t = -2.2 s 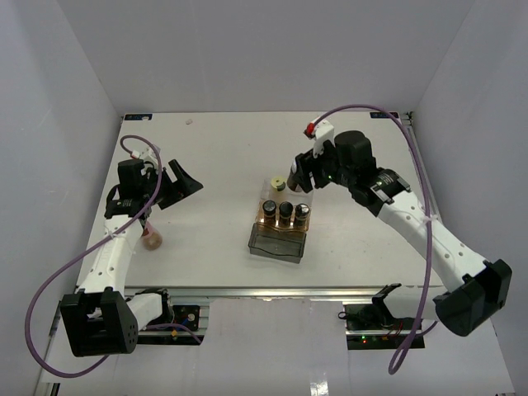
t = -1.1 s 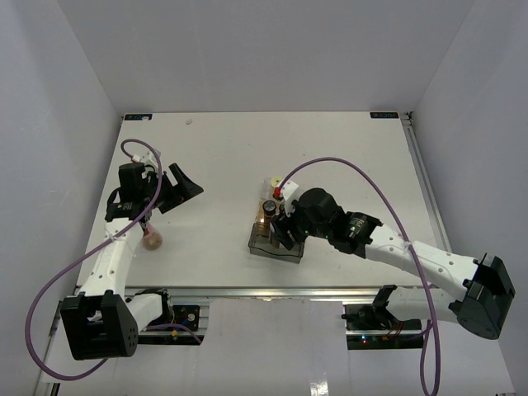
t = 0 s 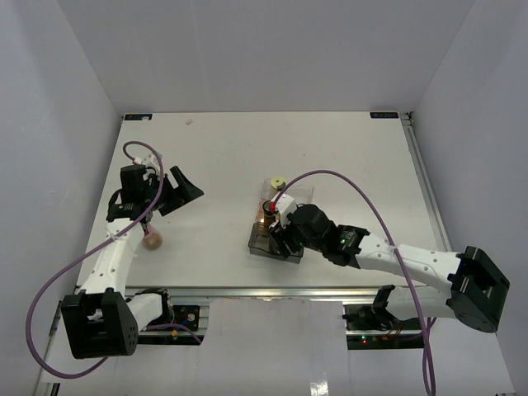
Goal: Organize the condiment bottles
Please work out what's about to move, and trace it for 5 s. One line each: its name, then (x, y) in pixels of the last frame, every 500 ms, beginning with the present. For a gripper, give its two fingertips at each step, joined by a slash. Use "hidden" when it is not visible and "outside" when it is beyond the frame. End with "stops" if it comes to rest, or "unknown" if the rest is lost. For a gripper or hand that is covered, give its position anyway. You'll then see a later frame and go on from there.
pink-capped spice bottle: (148, 235) (148, 235) (148, 235) (148, 235) (148, 235) (148, 235) (148, 235) (148, 235) (148, 235) (148, 235) (161, 224)
robot's left gripper: (184, 201)/(202, 192) (184, 203)/(202, 193) (180, 203)/(198, 192) (169, 209)/(189, 194) (161, 206)/(181, 189) (140, 210)/(159, 189) (135, 234)/(150, 213) (137, 240)/(150, 220) (141, 243)/(152, 226) (143, 240)/(150, 229) (149, 233)/(158, 223)
robot's right gripper: (272, 242)/(284, 227) (273, 245)/(286, 231) (272, 245)/(285, 230) (272, 245)/(286, 230) (271, 241)/(288, 224) (274, 226)/(294, 209) (283, 224)/(303, 206) (285, 222)/(306, 205) stops

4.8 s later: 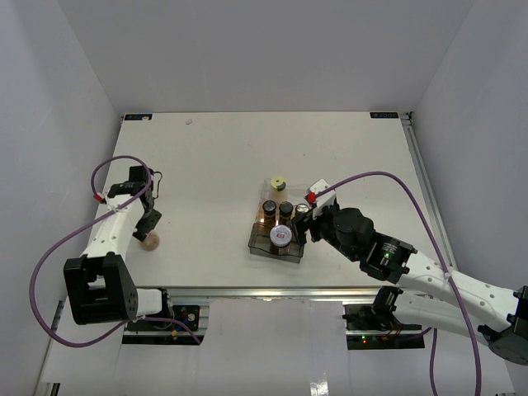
pink-capped spice bottle: (147, 235) (188, 203) (223, 202) (233, 200) stops
robot's left gripper: (143, 239)/(151, 228) (179, 209)/(191, 202) (215, 202)/(228, 199) (224, 203)/(237, 201) (220, 200)/(246, 197) (173, 180)/(198, 168) (159, 197)/(184, 185) (155, 199)/(181, 189) stops
robot's right gripper: (287, 221)/(309, 204) (289, 220)/(310, 204) (290, 220)/(312, 203) (290, 220)/(312, 203) (288, 221)/(310, 204) (258, 197)/(280, 179) (218, 196)/(236, 178) (216, 201)/(233, 185) (219, 198)/(236, 182) (221, 198)/(237, 182) (221, 191)/(238, 175)

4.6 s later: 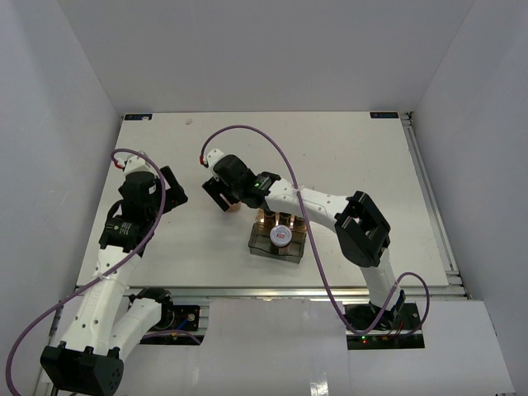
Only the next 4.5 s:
pink-capped spice bottle: (232, 198) (231, 198) (231, 197) (232, 197) (253, 186) (303, 163) (302, 180) (300, 189) stops
robot's left gripper: (154, 199)/(181, 188) (154, 199)/(180, 188) (153, 199)/(180, 188) (153, 199)/(179, 188) (153, 199)/(179, 188) (154, 199)/(180, 188) (156, 199)/(182, 189) (157, 199)/(183, 188) (157, 199)/(183, 188) (178, 190)/(203, 183)
robot's right gripper: (221, 198)/(237, 182) (221, 190)/(238, 175) (220, 195)/(235, 180) (223, 197)/(233, 187) (235, 181)/(247, 170) (299, 162)/(313, 155) (296, 178)/(310, 171) (294, 188)/(306, 181) (289, 194)/(309, 183) (298, 178)/(323, 168)

